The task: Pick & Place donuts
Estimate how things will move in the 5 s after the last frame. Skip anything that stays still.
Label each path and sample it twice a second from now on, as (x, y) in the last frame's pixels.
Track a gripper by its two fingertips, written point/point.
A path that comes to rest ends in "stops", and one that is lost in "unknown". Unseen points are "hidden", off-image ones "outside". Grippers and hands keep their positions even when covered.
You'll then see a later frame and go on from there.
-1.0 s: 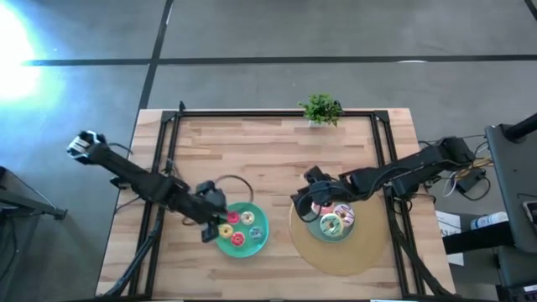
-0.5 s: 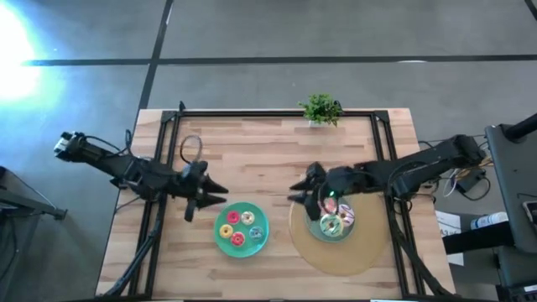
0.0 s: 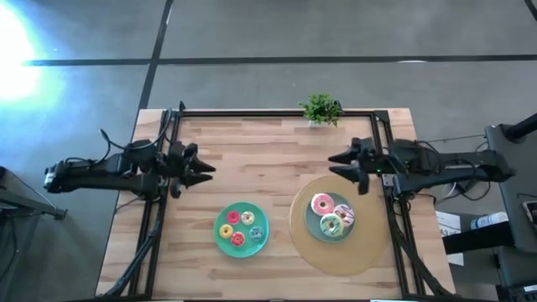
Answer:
robot's right gripper: (326, 167)/(326, 159) (341, 173)/(340, 167) (340, 176)/(338, 170) (337, 179)/(336, 173) (337, 179)/(336, 173) (337, 179)/(336, 173) (337, 179)/(337, 173) (337, 179)/(337, 173) (340, 184)/(339, 174) stops

